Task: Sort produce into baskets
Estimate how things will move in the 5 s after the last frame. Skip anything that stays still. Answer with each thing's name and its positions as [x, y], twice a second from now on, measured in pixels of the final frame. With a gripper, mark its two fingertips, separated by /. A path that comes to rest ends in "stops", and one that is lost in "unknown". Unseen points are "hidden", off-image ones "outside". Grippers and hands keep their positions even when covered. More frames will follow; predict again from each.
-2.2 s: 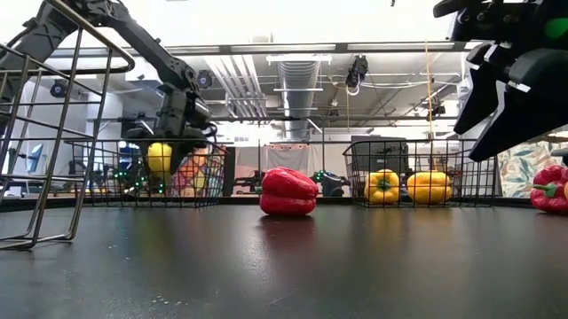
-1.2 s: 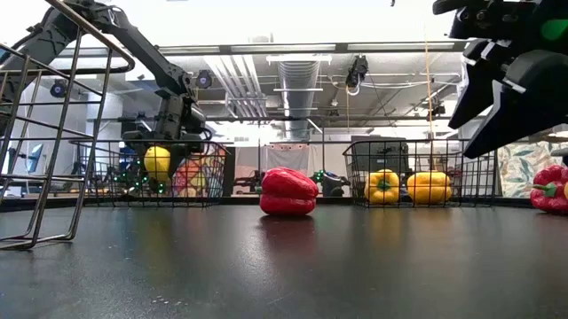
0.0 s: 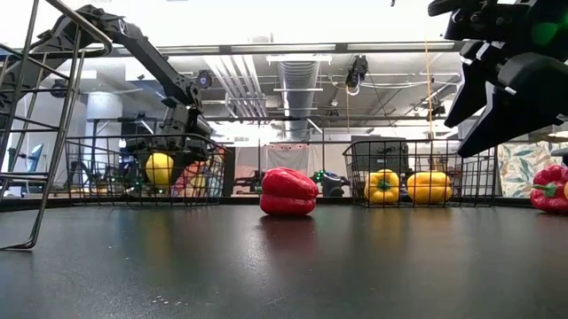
yellow lemon: [160, 169] [154, 182] [158, 188] stops
left gripper: [145, 181]/[173, 184] [139, 183]/[174, 187] [147, 169]/[180, 171] [179, 132]/[209, 129] [217, 91]/[242, 83] [259, 69]/[280, 57] [318, 100]/[345, 91] [379, 119]/[414, 112] [385, 107]/[420, 99] [377, 92]/[410, 80] [316, 66]/[329, 37]
right gripper: [446, 125]/[460, 156] [446, 125]/[460, 156] [447, 126]/[463, 158] outside outside outside outside [561, 168]/[566, 182] [564, 176]/[566, 190] [548, 179]/[547, 193] [450, 164]/[448, 175]

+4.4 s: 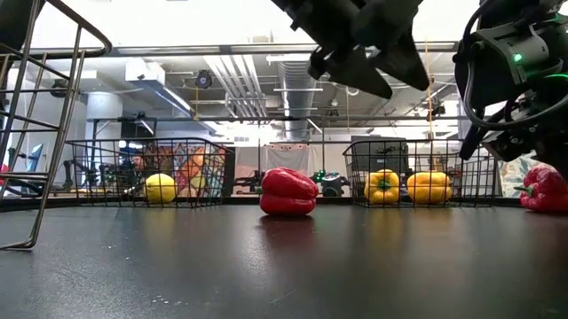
orange-yellow lemon: hidden hidden [380, 154] [325, 187] [288, 192] [300, 192] [303, 193] [294, 193] [283, 195] [283, 193] [271, 109]
left gripper: [390, 97]/[426, 89] [328, 71]/[345, 46] [266, 44]/[264, 3] [248, 49]/[244, 4] [244, 56]/[241, 14] [286, 115]/[302, 96] [308, 164]/[333, 160] [300, 186]/[321, 189] [284, 200]/[296, 210] [286, 206]/[297, 216] [269, 124]/[283, 129]
right gripper: [566, 182]/[566, 197] [470, 167]/[468, 179] [373, 152]/[368, 161] [318, 191]/[309, 198] [302, 167]/[293, 173] [375, 123]/[382, 125] [411, 124]/[421, 128] [414, 139]/[422, 146] stops

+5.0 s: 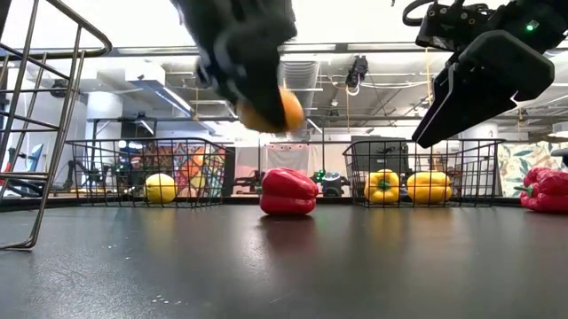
yellow lemon: [160, 189] [160, 189] [160, 189] [159, 189] [158, 189] [156, 189] [155, 189] [148, 188] [142, 188] stops
orange-yellow lemon: [271, 109] [200, 81] [185, 130] [180, 150] [178, 155] [172, 158] [164, 160] [163, 165] [163, 166] [162, 166] [160, 173]
left gripper: [269, 124]/[283, 129] [190, 91]/[210, 95] [169, 133]/[193, 141] [164, 156]/[189, 160] [162, 160]/[186, 164] [157, 163]/[182, 166] [149, 165]/[175, 168] [148, 169]/[174, 172] [147, 170]/[173, 173] [146, 170]/[171, 173] [142, 171]/[171, 173]
right gripper: [414, 140]/[422, 148] [414, 140]/[422, 148] [414, 141]/[423, 149] [418, 145]/[428, 154] [419, 148]/[429, 157] stops

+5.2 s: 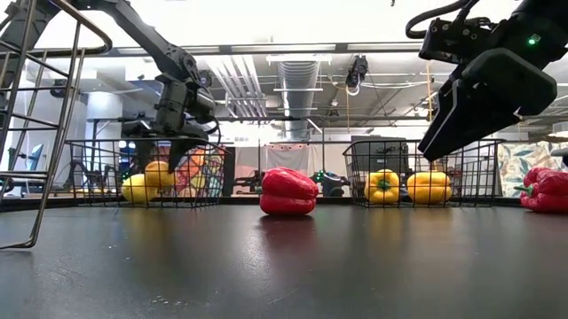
yellow lemon: [139, 189] [122, 188] stops
orange-yellow lemon: [160, 175] [171, 190] stops
left gripper: [140, 171]/[170, 174] [138, 158]/[167, 159] [181, 90]/[201, 90] outside outside [331, 28]/[336, 18] [329, 30]/[334, 19] [326, 31]/[332, 21] [323, 36]/[335, 22] [315, 50]/[355, 22] [312, 51]/[351, 26]
right gripper: [419, 151]/[429, 160] [424, 155]/[439, 165] [456, 109]/[497, 91] outside outside outside outside outside outside outside outside

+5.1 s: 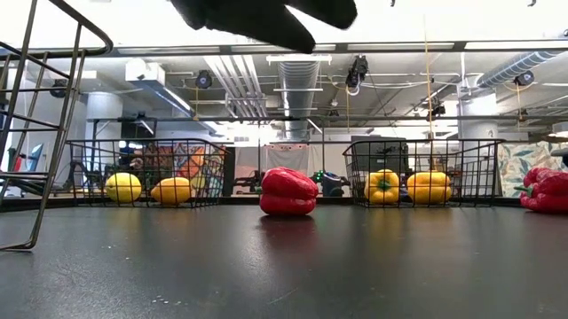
orange-yellow lemon: hidden hidden [319, 147] [305, 194] [291, 195] [294, 195] [295, 196] [298, 195] [294, 159] [244, 80] [198, 93]
left gripper: [311, 51]/[350, 27] outside outside outside [264, 81]/[269, 71] [299, 108]/[305, 115] [312, 171]/[287, 177] [308, 210]/[284, 226] [303, 177]/[283, 190] [243, 96]/[243, 101] [189, 107]/[204, 110]
right gripper: outside outside [309, 153]/[309, 174] [292, 187]/[292, 196] [353, 85]/[378, 89] [411, 65]/[444, 68] [414, 90]/[437, 104] [409, 93]/[425, 110] [410, 97]/[424, 116] [405, 96]/[416, 120] [407, 104]/[417, 130]

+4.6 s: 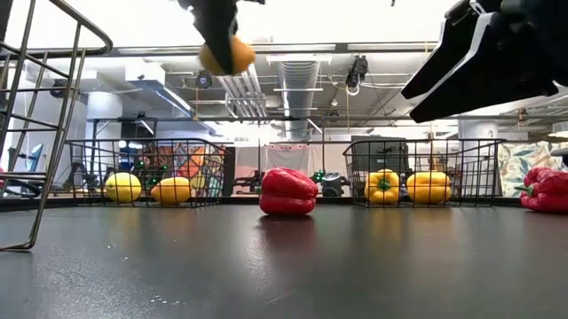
orange-yellow lemon: [227, 57] [188, 107] [148, 157] [150, 163] [151, 169] [154, 174] [155, 187] [156, 188] stops
left gripper: [222, 71]/[229, 74] [177, 120]/[194, 123] [133, 168]/[160, 172] [134, 172]/[162, 176] [135, 176]/[164, 179] [138, 182]/[169, 184] [138, 182]/[174, 183] [143, 142]/[174, 141] [177, 151]/[204, 149] [192, 141]/[217, 140] [250, 82]/[270, 68]
right gripper: [403, 96]/[414, 121] [409, 106]/[419, 133] [414, 117]/[424, 146] [419, 121]/[428, 150] [423, 124]/[431, 153] [423, 127]/[430, 157] [418, 118]/[423, 145] [422, 117]/[424, 138] [430, 125]/[438, 143] [437, 128]/[448, 144] [429, 128]/[441, 145]

